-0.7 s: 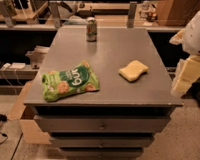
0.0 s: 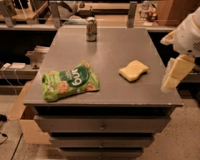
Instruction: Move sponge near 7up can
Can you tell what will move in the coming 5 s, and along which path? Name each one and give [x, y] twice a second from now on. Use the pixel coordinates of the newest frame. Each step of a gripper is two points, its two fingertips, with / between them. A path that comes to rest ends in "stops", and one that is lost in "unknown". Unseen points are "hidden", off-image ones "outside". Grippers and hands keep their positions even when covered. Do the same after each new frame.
yellow sponge: [134, 71] [134, 71] [134, 71] [134, 71] [134, 71] [134, 71] [133, 71] [135, 66] [132, 59] [123, 50] [111, 39]
robot gripper: [165, 90]/[161, 42] [146, 82]/[141, 42] [132, 80]/[128, 45] [134, 83]/[130, 51] [136, 84]/[131, 55] [136, 83]/[131, 59] [133, 81]/[130, 62] [136, 75]/[132, 57] [133, 69]/[130, 50] [123, 60]/[121, 42] [110, 47]/[110, 31]

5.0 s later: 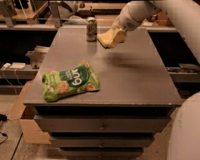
yellow sponge: [111, 39] [106, 37] [104, 37] [103, 37] [103, 37] [102, 37] [101, 37] [100, 36] [99, 38] [99, 41] [99, 41]
robot gripper: [110, 47]/[110, 31] [105, 45]/[105, 30] [102, 44]/[103, 30] [101, 44]/[103, 30] [101, 44]/[102, 30] [99, 44]/[101, 31] [98, 44]/[100, 31] [97, 43]/[100, 29] [97, 46]/[100, 28] [97, 49]/[102, 27] [105, 48]/[113, 26]

